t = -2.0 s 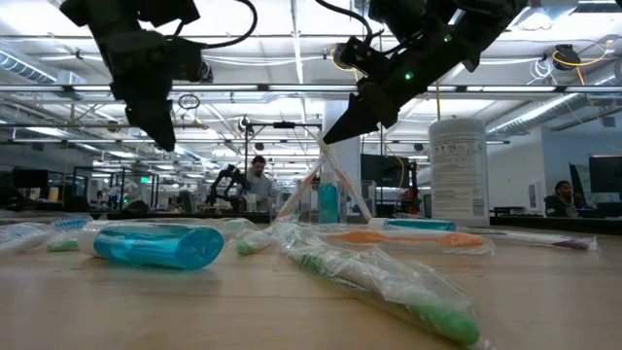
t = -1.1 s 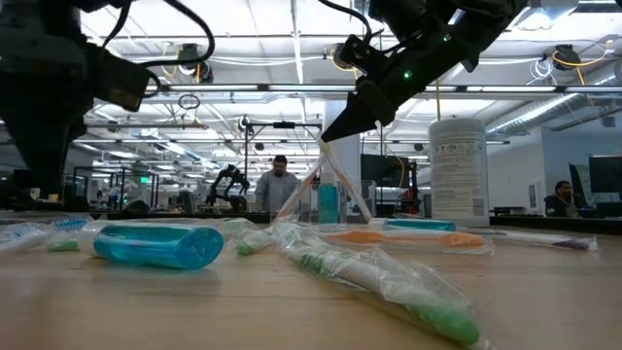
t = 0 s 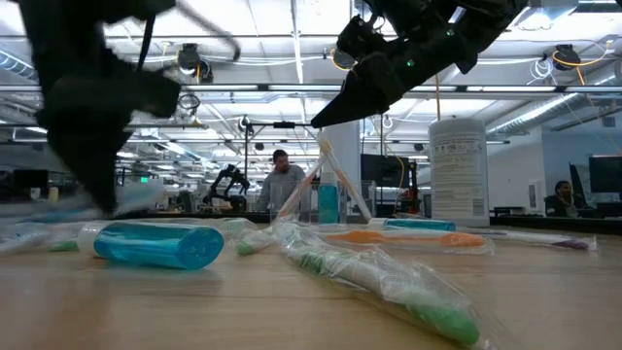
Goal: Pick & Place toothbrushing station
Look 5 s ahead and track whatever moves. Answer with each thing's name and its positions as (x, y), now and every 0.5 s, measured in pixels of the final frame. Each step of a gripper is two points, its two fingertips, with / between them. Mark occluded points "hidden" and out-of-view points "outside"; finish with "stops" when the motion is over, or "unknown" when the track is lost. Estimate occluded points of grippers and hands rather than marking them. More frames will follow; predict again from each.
wrapped blue toothbrush: (76, 208) (201, 75) (293, 117) (296, 170) (294, 177) (291, 175) (283, 179) stops
wrapped purple toothbrush: (525, 238) (525, 238) (525, 238) (525, 238) (525, 238) (525, 238) (525, 238) (525, 238) (538, 235) (538, 238) (530, 237)
robot's left gripper: (100, 211)/(100, 211) (221, 46)/(222, 46) (305, 88)/(306, 88) (308, 133)/(309, 133) (303, 146)/(307, 146) (278, 127)/(288, 127) (247, 119)/(253, 117) (253, 124)/(259, 124) (274, 105)/(280, 105) (284, 98)/(289, 97) (299, 80)/(304, 77)
robot's right gripper: (315, 121)/(315, 122) (314, 121)/(315, 122) (331, 144)/(331, 145) (346, 160)/(345, 161) (347, 161)/(347, 162) (347, 161)/(347, 163) (370, 179)/(371, 181) (419, 210)/(424, 209) (429, 220)/(433, 220) (445, 224)/(449, 225) (450, 237)/(453, 237)

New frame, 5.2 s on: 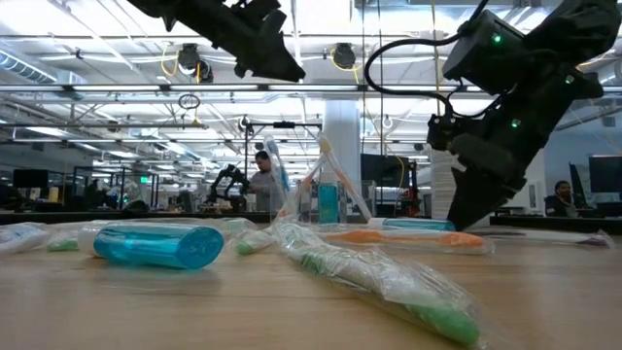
wrapped purple toothbrush: (527, 236) (435, 153) (376, 66) (361, 92) (354, 146) (351, 177) stops
robot's left gripper: (300, 78)/(304, 76) (282, 87)/(286, 85) (243, 45)/(247, 39) (239, 35)/(242, 28) (239, 34)/(242, 26) (239, 34)/(242, 27) (235, 39)/(238, 32) (235, 40)/(238, 33) (235, 39)/(238, 31) (222, 50)/(226, 41) (197, 127)/(202, 120)
robot's right gripper: (446, 234)/(447, 234) (393, 139)/(393, 139) (355, 2)/(355, 2) (336, 76)/(336, 76) (335, 129)/(335, 129) (343, 149)/(343, 150) (348, 156)/(348, 156) (348, 146)/(354, 147) (382, 135)/(387, 136) (393, 126)/(396, 127) (393, 125)/(395, 126)

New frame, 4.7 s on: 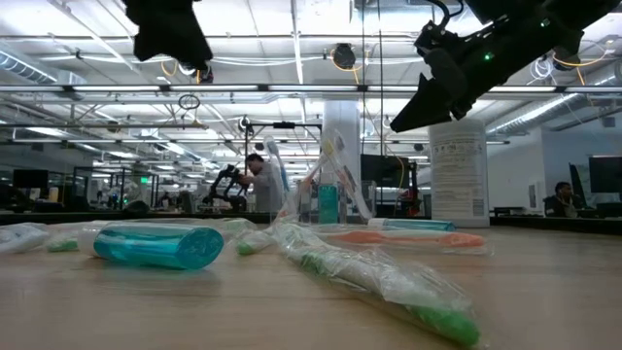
wrapped green and white toothbrush: (151, 234) (151, 234) (155, 234) (161, 233) (164, 233) (167, 233) (169, 233) (220, 176) (276, 115) (304, 124) (295, 159)
robot's left gripper: (208, 70)/(212, 60) (190, 171)/(198, 168) (215, 227)/(226, 226) (215, 226)/(225, 226) (217, 204)/(227, 203) (219, 227)/(229, 228) (221, 231)/(227, 232) (267, 196)/(268, 196) (295, 96)/(296, 96) (321, 100)/(321, 100) (312, 124)/(312, 124)

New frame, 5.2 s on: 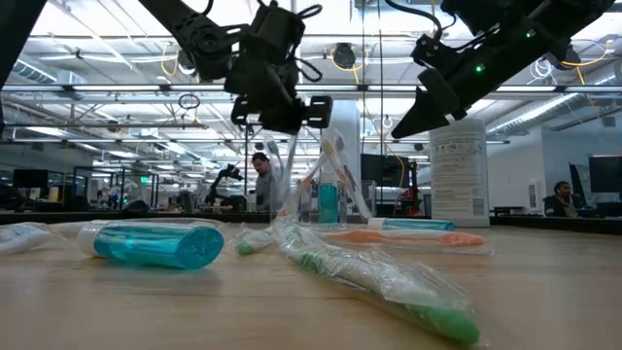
wrapped green and white toothbrush: (288, 167) (286, 179) (283, 185) (282, 182) (280, 175) stops
robot's left gripper: (297, 131)/(299, 131) (293, 145)/(295, 145) (288, 161)/(290, 161) (287, 159)/(289, 159) (280, 133)/(282, 133) (281, 154)/(291, 153) (263, 135)/(273, 134) (242, 110)/(250, 104) (254, 102)/(262, 97) (268, 82)/(276, 75) (274, 69)/(282, 62)
robot's right gripper: (394, 132)/(397, 133) (394, 132)/(397, 132) (391, 128)/(394, 128) (388, 123)/(391, 123) (388, 123)/(391, 123) (388, 123)/(391, 123) (386, 123)/(388, 124) (375, 97)/(374, 104) (383, 60)/(379, 72) (507, 107)/(499, 124) outside

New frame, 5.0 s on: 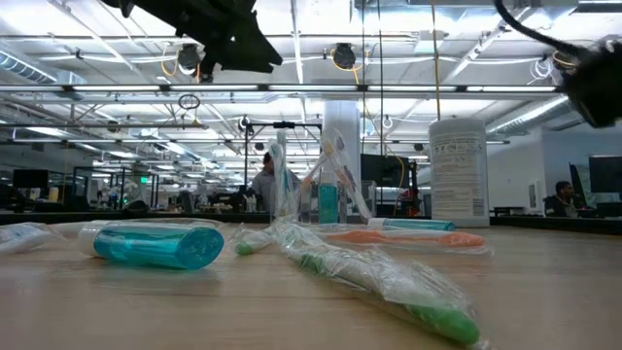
wrapped green and white toothbrush: hidden hidden hidden hidden hidden (593, 211) (495, 163) (373, 116) (359, 153) (356, 165) (355, 170)
robot's left gripper: (274, 69)/(282, 62) (276, 64)/(284, 57) (276, 64)/(284, 57) (276, 64)/(284, 57) (276, 63)/(284, 57) (276, 63)/(284, 57) (276, 80)/(284, 75) stops
robot's right gripper: outside outside outside outside outside outside (465, 118)/(465, 118) (378, 61)/(378, 61) (358, 128)/(358, 128) (361, 151)/(361, 151) (360, 156)/(364, 158)

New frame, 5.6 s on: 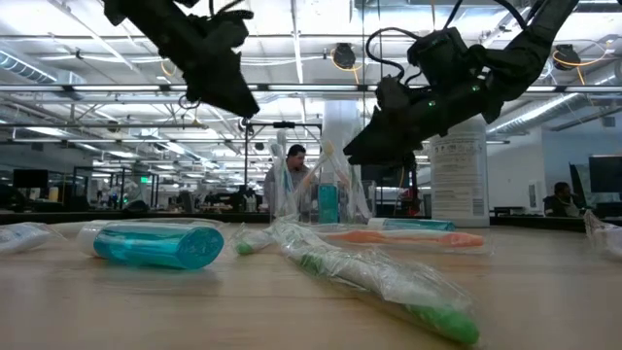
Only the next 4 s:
wrapped orange toothbrush: (136, 229) (136, 229) (136, 229) (142, 227) (153, 224) (256, 168) (275, 168) (294, 168) (293, 176)
robot's left gripper: (253, 117)/(258, 111) (219, 163)/(223, 159) (181, 214)/(182, 218) (175, 232)/(177, 237) (196, 226)/(196, 227) (291, 146)/(292, 146) (300, 85)/(301, 84) (302, 137)/(303, 137) (306, 148)/(307, 148)
robot's right gripper: (346, 150)/(350, 158) (343, 140)/(344, 148) (343, 139)/(343, 147) (343, 139)/(343, 145) (342, 138)/(343, 145) (344, 142)/(344, 149) (346, 145)/(346, 152) (347, 147)/(347, 153) (350, 153)/(350, 159)

